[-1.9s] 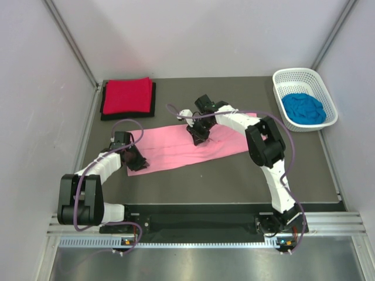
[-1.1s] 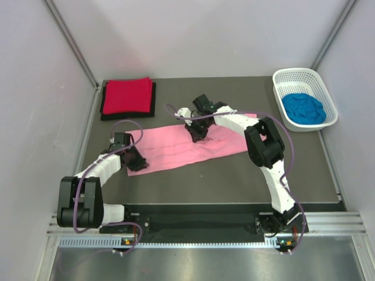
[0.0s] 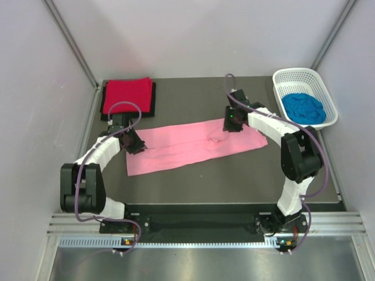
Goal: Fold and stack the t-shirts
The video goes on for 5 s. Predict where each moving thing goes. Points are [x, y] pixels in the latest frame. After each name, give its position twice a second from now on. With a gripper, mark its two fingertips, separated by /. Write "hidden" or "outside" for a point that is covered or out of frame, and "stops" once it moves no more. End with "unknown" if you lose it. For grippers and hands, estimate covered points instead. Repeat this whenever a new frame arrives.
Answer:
pink t-shirt: [196, 145] [196, 145] [196, 144] [196, 140] [196, 136] [196, 133] [196, 133] [196, 133] [196, 133] [196, 131] [198, 128]
robot's left gripper: [144, 150]/[146, 148] [135, 157]/[136, 156] [121, 159]/[122, 157] [121, 149]/[123, 147] [133, 149]/[136, 147] [152, 156]/[155, 155] [154, 165]/[157, 163] [154, 173]/[155, 173] [155, 148]/[156, 147] [157, 146]/[159, 145] [154, 133]/[157, 132]
robot's right gripper: [224, 130]/[228, 130] [246, 122]/[250, 124] [246, 122]/[250, 123] [244, 111]/[248, 113] [235, 96]/[239, 98] [228, 92]/[234, 95] [238, 85]/[249, 90] [248, 113]/[256, 117] [256, 113]/[262, 117] [260, 109]/[260, 109] [255, 93]/[256, 94]

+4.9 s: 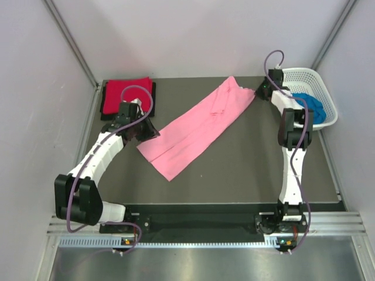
pink t-shirt: [198, 128] [198, 128] [198, 128] [198, 128] [198, 128] [198, 128] [204, 135] [214, 147] [219, 150] stops
robot's left gripper: [157, 136]/[159, 135] [150, 121]/[153, 120] [154, 139]/[157, 138] [144, 139]/[147, 137] [145, 137]/[147, 136] [145, 137]/[147, 135] [149, 141]/[152, 140] [168, 170]/[171, 170] [180, 192]/[184, 191] [184, 199]/[188, 198] [191, 204]/[191, 204]
robot's right gripper: [256, 95]/[256, 95] [256, 104]/[261, 108] [207, 157]/[213, 162] [175, 173]/[180, 178] [170, 175]/[174, 180] [170, 178]/[170, 179] [193, 191]/[193, 191] [229, 208]/[229, 208] [240, 212]/[240, 212] stops

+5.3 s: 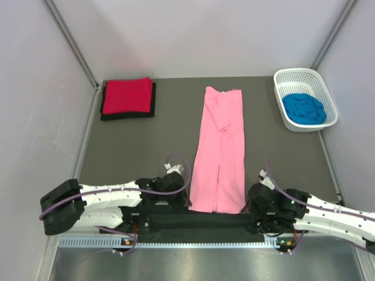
pink t-shirt: [220, 152] [221, 144] [221, 136] [222, 131] [222, 129] [222, 127] stops
robot's left gripper: [191, 204]/[191, 204] [197, 186]/[197, 186] [201, 151]/[201, 151] [205, 131]/[205, 131] [204, 126]/[204, 126] [203, 120]/[203, 120] [203, 118]/[203, 118] [194, 119]/[197, 118] [199, 123]/[202, 123] [198, 120]/[201, 120] [199, 118]/[203, 119]
robot's right gripper: [243, 211]/[243, 211] [240, 194]/[240, 194] [244, 164]/[244, 164] [242, 139]/[242, 139] [243, 138]/[243, 138] [243, 127]/[243, 127] [243, 124]/[244, 124] [241, 120]/[245, 121] [236, 127]/[242, 127] [243, 125]/[250, 125] [240, 123]/[247, 122]

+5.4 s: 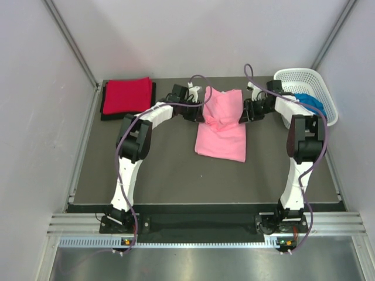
robot's left gripper: [200, 120]/[204, 121] [203, 119]/[203, 119] [199, 117]/[200, 117] [199, 116]/[202, 115] [203, 117]/[204, 116] [191, 115]/[196, 114] [192, 143]/[195, 142] [198, 148]/[202, 148] [195, 151]/[199, 151] stops
robot's right gripper: [239, 123]/[245, 121] [242, 123]/[242, 123] [245, 119]/[246, 119] [243, 117]/[247, 117] [240, 118]/[240, 118] [241, 113]/[248, 115] [246, 137]/[255, 140] [241, 154]/[250, 157] [240, 153]/[246, 155] stops

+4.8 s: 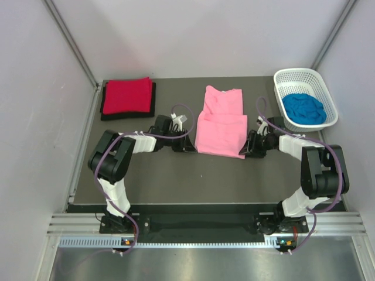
pink t-shirt: [222, 124] [222, 124] [222, 124] [223, 126] [223, 127] [223, 127] [223, 127] [223, 127] [225, 130] [225, 138] [223, 139]
robot's left gripper: [194, 151]/[197, 151] [196, 151]/[198, 151] [197, 148]/[197, 148] [194, 151]/[194, 151] [192, 157]/[195, 156] [198, 157]/[202, 155] [198, 159]/[205, 154] [199, 159]/[203, 156] [202, 159]/[202, 159] [205, 166]/[205, 166] [202, 153]/[202, 153]
robot's right gripper: [240, 153]/[246, 155] [240, 154]/[245, 155] [243, 156]/[243, 156] [247, 158]/[247, 158] [248, 159]/[251, 160] [246, 161]/[253, 166] [245, 161]/[251, 167] [245, 158]/[249, 163] [252, 161]/[252, 161] [260, 167]/[260, 167] [259, 154]/[259, 154]

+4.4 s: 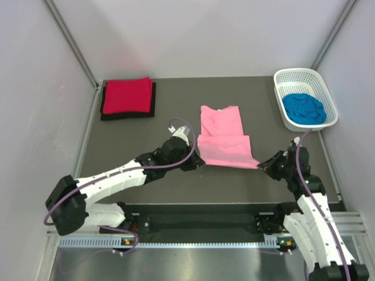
pink t-shirt: [226, 138] [224, 139] [222, 132] [221, 127] [220, 126] [221, 126] stops
robot's left gripper: [204, 163]/[204, 163] [203, 159]/[203, 159] [199, 117]/[199, 117] [198, 106]/[198, 106] [193, 106]/[195, 105] [205, 127]/[207, 127] [198, 131]/[200, 131] [197, 131]/[203, 131] [198, 141]/[204, 140] [201, 141]/[201, 141] [196, 139]/[201, 138]
robot's right gripper: [260, 165]/[260, 165] [259, 159]/[259, 159] [250, 117]/[250, 117] [239, 105]/[240, 105] [240, 104]/[249, 108] [240, 124]/[245, 126] [242, 136]/[243, 136] [241, 130]/[250, 133] [239, 137]/[246, 140] [244, 143]/[244, 143] [243, 143]/[248, 146]

